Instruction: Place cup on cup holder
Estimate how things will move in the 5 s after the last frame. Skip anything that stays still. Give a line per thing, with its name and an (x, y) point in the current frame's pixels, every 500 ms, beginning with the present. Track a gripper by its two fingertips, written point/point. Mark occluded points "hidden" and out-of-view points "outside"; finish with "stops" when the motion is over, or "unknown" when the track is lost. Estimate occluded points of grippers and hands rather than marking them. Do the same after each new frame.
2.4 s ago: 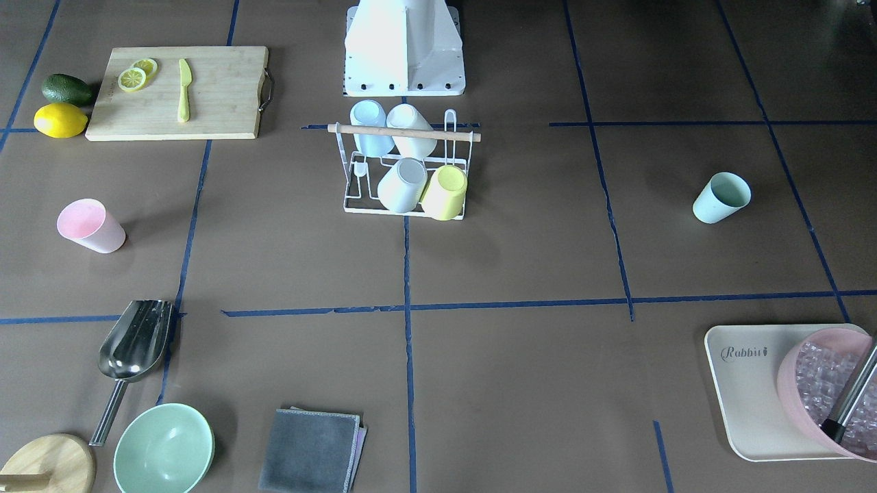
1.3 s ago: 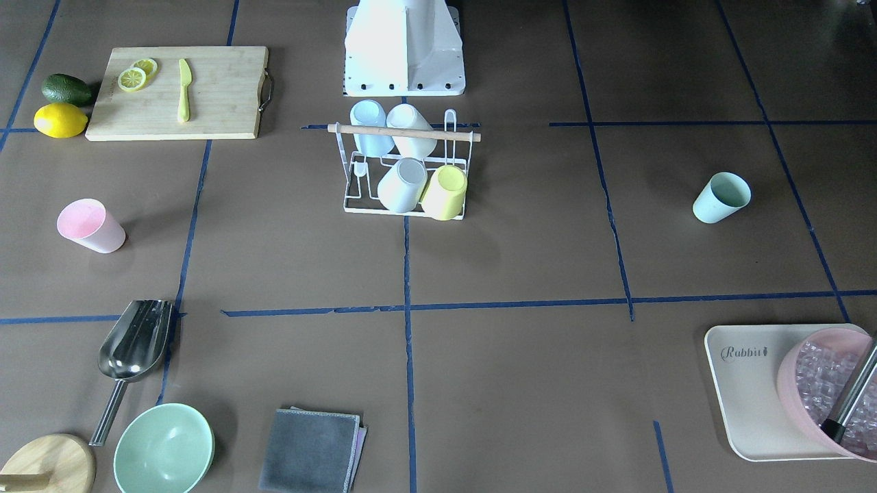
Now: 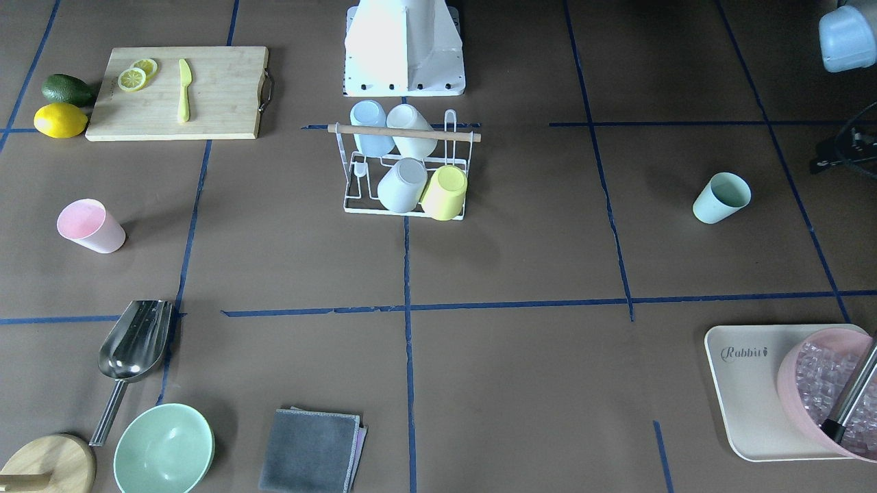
robot's left gripper: (866, 175)/(811, 170) (788, 206)/(735, 197) (757, 214)/(707, 204) (762, 219)/(715, 209) (760, 222)/(714, 213) (757, 232)/(712, 223) (746, 230)/(701, 224) (740, 217)/(696, 215) (738, 209)/(695, 208) (732, 200)/(689, 199) (732, 197)/(690, 197)
robot's right gripper: outside (39, 283)/outside (88, 270)/(36, 264) (112, 255)/(60, 250) (116, 247)/(66, 242) (120, 242)/(70, 237) (125, 238)/(76, 232) (129, 234)/(81, 228) (126, 229)/(89, 224) (119, 230)/(83, 224) (101, 236)/(63, 231)

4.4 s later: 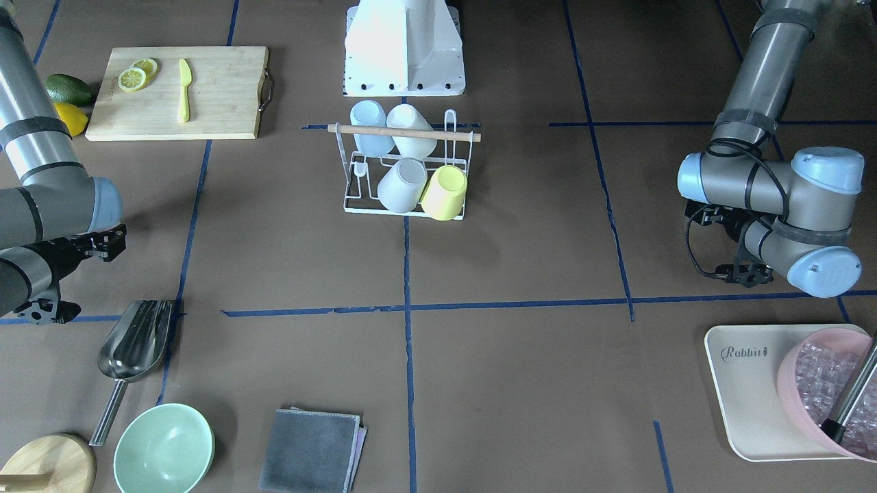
pink cup: hidden hidden (45, 216) (50, 213) (70, 228) (90, 243) (116, 269) (146, 262) (200, 225) (267, 177) (333, 129)
mint green cup: hidden hidden hidden hidden hidden (733, 227) (700, 256) (656, 250) (603, 203) (546, 140) (490, 77)
robot's left gripper: (732, 202)/(689, 201) (732, 198)/(689, 197) (730, 196)/(691, 195) (724, 190)/(694, 189) (729, 195)/(698, 191) (740, 232)/(707, 221) (714, 275)/(681, 255) (657, 273)/(628, 244) (602, 244)/(578, 209) (526, 166)/(507, 132) (482, 98)/(462, 66)
robot's right gripper: (122, 229)/(86, 223) (107, 235)/(70, 230) (89, 237)/(47, 235) (92, 235)/(48, 240) (96, 237)/(48, 248) (135, 255)/(94, 279) (159, 265)/(123, 298) (192, 260)/(156, 301) (233, 216)/(198, 265) (324, 149)/(298, 202) (372, 103)/(357, 153)

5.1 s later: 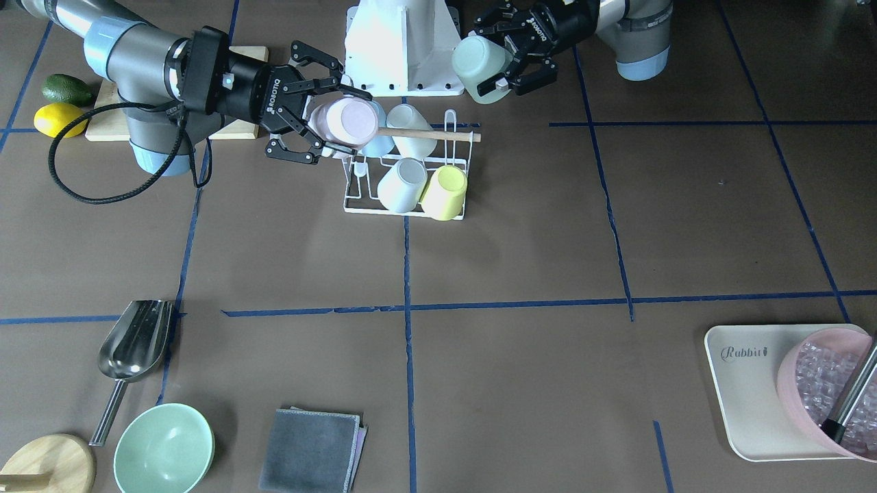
pink cup: (344, 122) (354, 156) (365, 177) (374, 168) (365, 157) (357, 146) (356, 156) (355, 168) (355, 178) stops
mint green cup: (481, 67) (468, 66) (455, 69) (444, 81) (445, 87) (445, 93) (447, 98) (449, 104) (451, 110) (449, 120) (448, 129)
robot's left gripper: (476, 93)/(456, 61) (459, 90)/(440, 59) (449, 89)/(430, 59) (438, 103)/(420, 75) (438, 108)/(419, 80) (440, 113)/(421, 85) (443, 117)/(424, 89) (446, 125)/(426, 97) (447, 131)/(428, 104) (455, 133)/(429, 96) (458, 129)/(430, 90)
robot's right gripper: (374, 102)/(360, 152) (376, 147)/(361, 191) (398, 163)/(382, 204) (404, 152)/(390, 192) (405, 131)/(393, 171) (383, 131)/(371, 170) (383, 131)/(372, 170) (381, 122)/(366, 176) (379, 124)/(363, 179) (366, 139)/(345, 198) (319, 205)/(277, 266)

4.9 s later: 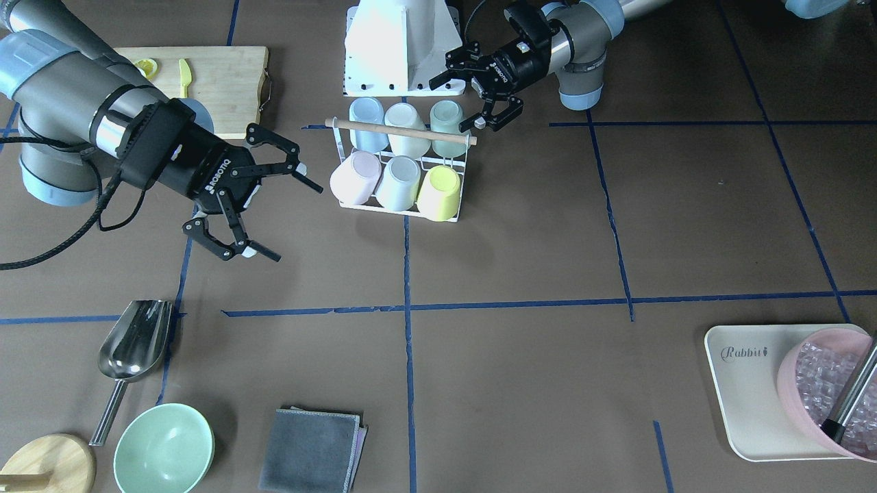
robot's left gripper: (457, 129)/(430, 90) (474, 136)/(441, 96) (489, 173)/(446, 134) (514, 220)/(462, 186) (548, 265)/(494, 235) (604, 304)/(553, 275) (634, 295)/(585, 268) (663, 253)/(610, 232) (739, 246)/(682, 228) (830, 224)/(774, 212) outside/(863, 190)
robot's right gripper: (325, 196)/(286, 258) (276, 271)/(218, 318) (223, 316)/(157, 343) (173, 313)/(105, 329) (118, 299)/(49, 312) (36, 280)/outside outside outside outside outside outside

